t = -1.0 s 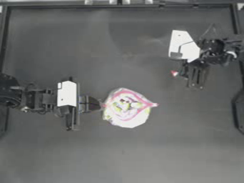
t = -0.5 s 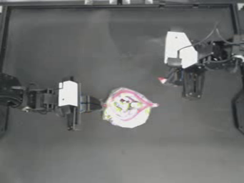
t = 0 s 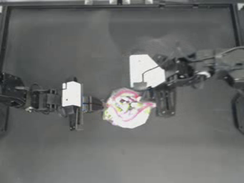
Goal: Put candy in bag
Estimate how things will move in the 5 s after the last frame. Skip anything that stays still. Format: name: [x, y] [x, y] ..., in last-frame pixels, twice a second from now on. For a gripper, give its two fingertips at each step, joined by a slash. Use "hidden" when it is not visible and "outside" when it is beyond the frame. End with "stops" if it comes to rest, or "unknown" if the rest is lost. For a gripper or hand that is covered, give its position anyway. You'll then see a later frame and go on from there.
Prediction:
red and white wrapped candy: [136, 96] [121, 103] [120, 105] [120, 107] [119, 108] [119, 109] [122, 108] stops
left gripper: [108, 104]/[108, 106] [108, 104]/[108, 106] [108, 104]/[108, 106] [108, 104]/[108, 106] [108, 104]/[108, 106] [107, 104]/[107, 107] [104, 103]/[104, 105] [103, 102]/[103, 104] [102, 101]/[102, 105] [101, 97]/[101, 108] [100, 93]/[100, 112]
right gripper: [137, 98]/[136, 95] [122, 104]/[121, 101] [121, 106]/[120, 103] [120, 108]/[120, 104] [118, 112]/[117, 102] [123, 110]/[121, 99] [136, 107]/[133, 90] [149, 104]/[146, 83] [155, 101]/[153, 81] stops

